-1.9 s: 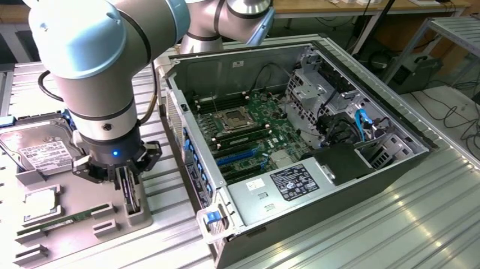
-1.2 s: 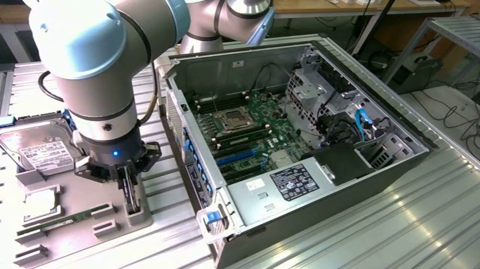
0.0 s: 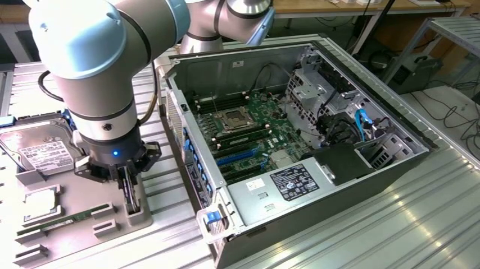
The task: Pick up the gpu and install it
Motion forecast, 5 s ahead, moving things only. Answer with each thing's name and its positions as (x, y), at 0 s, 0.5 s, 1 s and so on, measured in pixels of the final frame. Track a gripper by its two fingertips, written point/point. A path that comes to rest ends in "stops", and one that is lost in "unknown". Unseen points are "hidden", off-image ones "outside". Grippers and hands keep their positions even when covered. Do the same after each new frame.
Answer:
graphics card: (130, 191) (129, 189) (128, 187) (127, 186) (127, 185) (127, 184) (126, 183) (125, 182) (125, 181) stops
gripper: (133, 182)/(123, 185) (132, 181)/(122, 184) (132, 179)/(122, 182) (131, 178)/(121, 181) (131, 177)/(121, 180) (131, 176)/(120, 179) (130, 175)/(120, 178) (130, 174)/(119, 177) (129, 173)/(119, 175) stops

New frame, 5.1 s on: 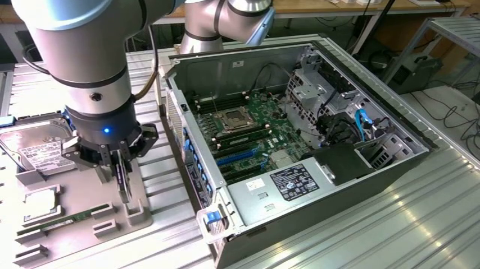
graphics card: (123, 177) (122, 176) (122, 174) (121, 173) (121, 173) (121, 172) (121, 171) (120, 170) (119, 168) (118, 164) (115, 157)
gripper: (128, 169)/(117, 172) (127, 167)/(116, 170) (127, 166)/(116, 168) (126, 165)/(115, 168) (126, 164)/(115, 167) (126, 164)/(115, 167) (126, 163)/(115, 166) (126, 162)/(114, 165) (125, 161)/(114, 164) (125, 160)/(113, 163) (122, 153)/(110, 156)

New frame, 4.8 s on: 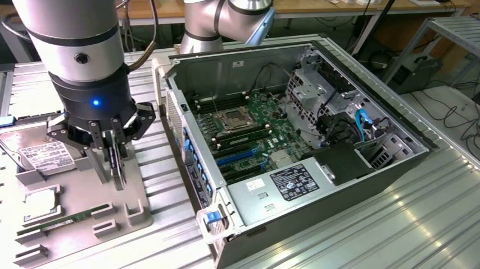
graphics card: (116, 161) (113, 151) (110, 144) (109, 143) (109, 141) (109, 140) (108, 139) (108, 138) stops
gripper: (123, 156)/(112, 159) (120, 147)/(108, 149) (117, 139)/(104, 142) (117, 138)/(104, 141) (117, 137)/(104, 140) (116, 136)/(103, 139) (116, 135)/(103, 138) stops

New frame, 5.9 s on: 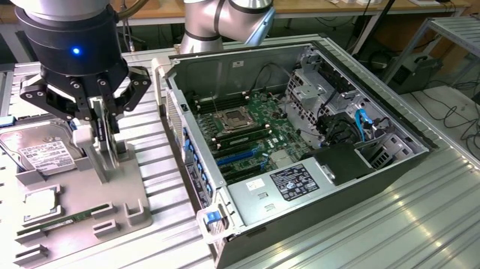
graphics card: (106, 133) (105, 131) (105, 129) (104, 128) (103, 126) (102, 122) (101, 119) (100, 116) (98, 113) (97, 109) (95, 104)
gripper: (114, 130)/(101, 133) (114, 129)/(100, 131) (113, 128)/(99, 130) (113, 126)/(99, 129) (112, 125)/(98, 127) (111, 123)/(97, 125) (111, 121)/(96, 123) (110, 118)/(95, 120) (109, 115)/(94, 117) (107, 111)/(92, 113) (106, 106)/(90, 108)

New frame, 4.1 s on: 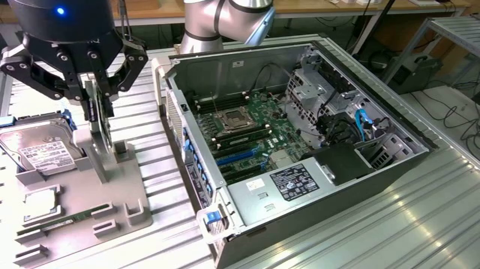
graphics card: (98, 112) (97, 108) (95, 103) (92, 98) (90, 93) (88, 87) (86, 81) (85, 76) (84, 73) stops
gripper: (108, 114)/(93, 116) (107, 110)/(92, 112) (105, 105)/(90, 108) (103, 100)/(88, 103) (102, 96)/(86, 98) (100, 92)/(84, 94) (99, 88)/(82, 90) (97, 83)/(80, 85) (96, 79)/(78, 80) stops

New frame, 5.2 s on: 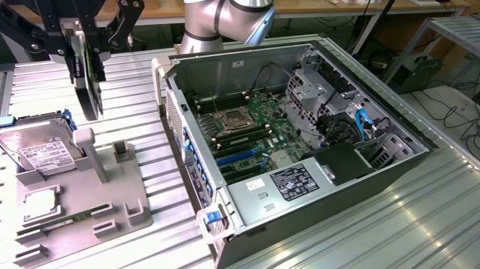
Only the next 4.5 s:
graphics card: (87, 72) (90, 71) (93, 71) (96, 70) (101, 70) (106, 69) (112, 69) (116, 68) (121, 68) (124, 67)
gripper: (99, 78)/(81, 80) (101, 78)/(84, 79) (104, 77)/(87, 79) (108, 77)/(91, 78) (111, 76)/(94, 78) (117, 75)/(100, 77) (122, 75)/(105, 76) (126, 74)/(110, 76) (129, 74)/(113, 75) (131, 73)/(116, 75)

